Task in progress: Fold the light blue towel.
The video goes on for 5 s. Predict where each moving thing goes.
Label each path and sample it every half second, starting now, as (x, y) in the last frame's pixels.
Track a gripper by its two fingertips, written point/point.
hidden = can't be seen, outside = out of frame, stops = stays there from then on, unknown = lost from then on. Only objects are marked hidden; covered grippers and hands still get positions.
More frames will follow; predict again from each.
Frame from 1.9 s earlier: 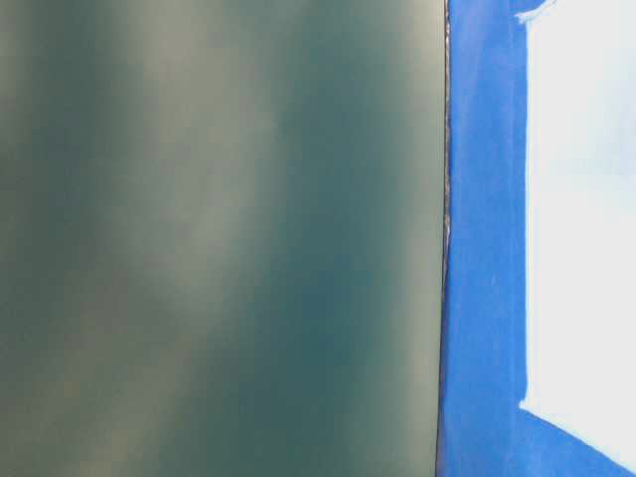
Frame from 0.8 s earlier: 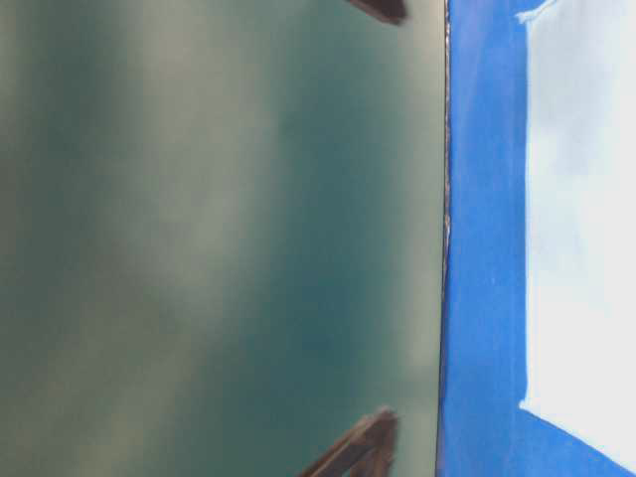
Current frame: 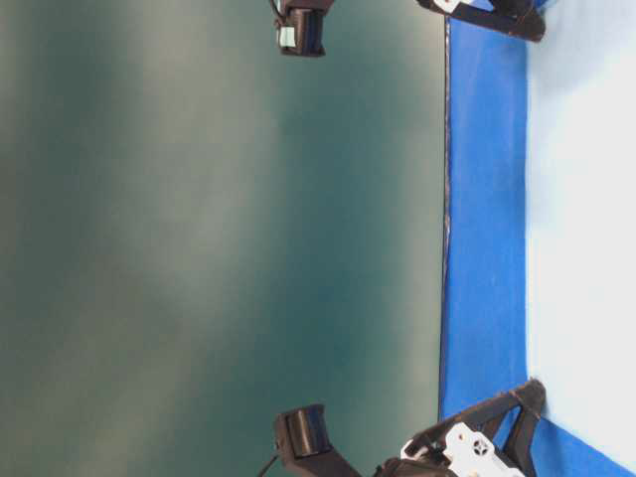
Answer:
light blue towel: (582, 221) (575, 223) (567, 226) (567, 221) (598, 219) (622, 238) (628, 227) (628, 229) (628, 231) (628, 228) (628, 221)
robot's left gripper: (491, 386)/(533, 370) (539, 385)/(547, 384) (507, 385)/(514, 385) (497, 387)/(504, 387) (581, 422)/(592, 428) outside outside outside (572, 414)/outside (597, 404)/outside (634, 440)/outside
robot's right gripper: (539, 47)/(504, 36) (527, 46)/(515, 42) (503, 46)/(492, 42) (491, 37)/(481, 33) outside outside outside outside outside outside outside

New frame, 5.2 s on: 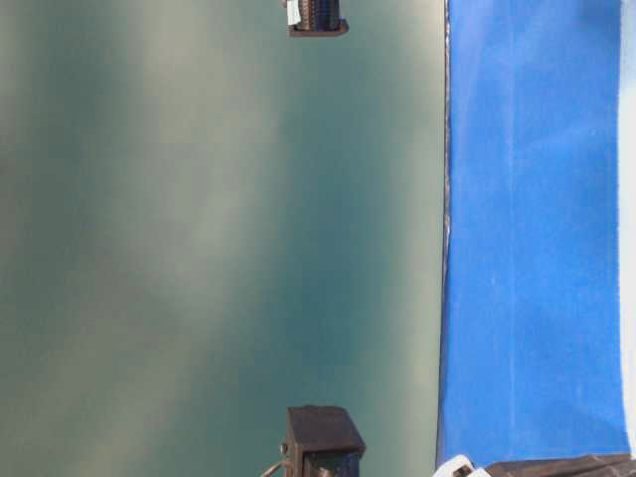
light blue towel: (628, 219) (579, 243) (460, 239) (458, 185) (457, 131) (482, 79) (498, 29) (563, 13) (563, 64) (564, 115) (574, 150)
robot's left gripper: outside (541, 437)/(552, 444) (318, 415)/(322, 423) (304, 401)/(307, 410) (338, 198)/(344, 204) (358, 23)/(366, 19) outside outside outside outside (629, 230)/outside
robot's right gripper: outside outside outside outside (307, 78)/(302, 70) (291, 158)/(285, 150) (290, 60)/(284, 53) (358, 67)/(349, 62) (417, 190)/(408, 182) (423, 204)/(412, 195) (436, 206)/(406, 182)

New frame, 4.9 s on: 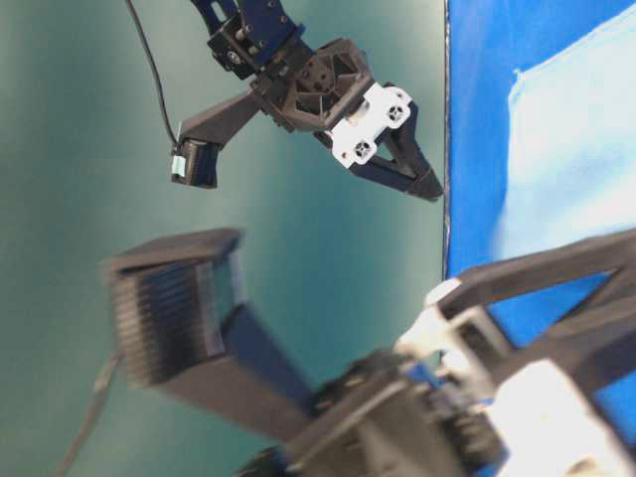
light blue towel: (573, 149) (574, 154) (574, 158) (574, 159) (574, 159) (574, 159) (570, 161) (569, 161) (555, 166) (538, 164) (546, 160)
robot's left gripper: outside (500, 366)/(578, 455) (326, 428)/outside (317, 413)/outside (340, 317)/(355, 309) (457, 269)/(487, 238) (508, 259)/(524, 243) (515, 253)/(521, 248) (480, 253)/(486, 248) (450, 246)/(456, 243) (497, 260)/(507, 262)
robot's right gripper: (438, 207)/(408, 183) (369, 147)/(349, 126) outside outside (381, 42)/(369, 31) (512, 106)/(481, 85) (525, 98)/(508, 88) (522, 98)/(510, 90) (486, 99)/(475, 91) (437, 92)/(425, 85) (510, 5)/(493, 10)

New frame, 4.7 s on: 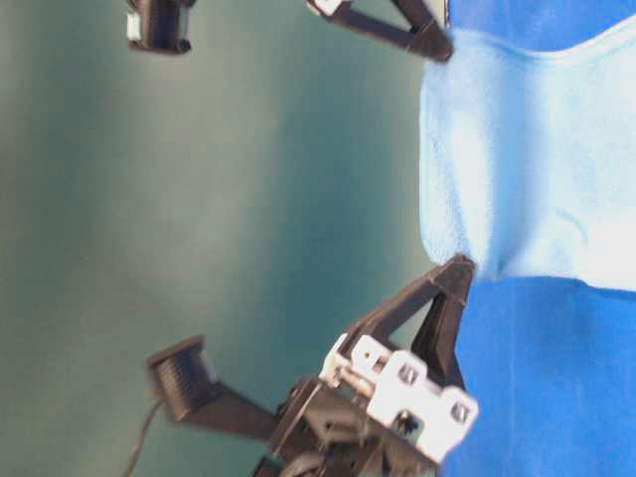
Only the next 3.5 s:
light blue towel: (532, 161) (555, 160) (579, 158) (603, 157) stops
robot's left gripper: (446, 251)/(453, 249) (575, 275)/(590, 279) outside outside (414, 293)/(466, 338) outside outside outside
robot's right gripper: (445, 61)/(432, 58) outside outside outside/(619, 28) outside outside outside outside

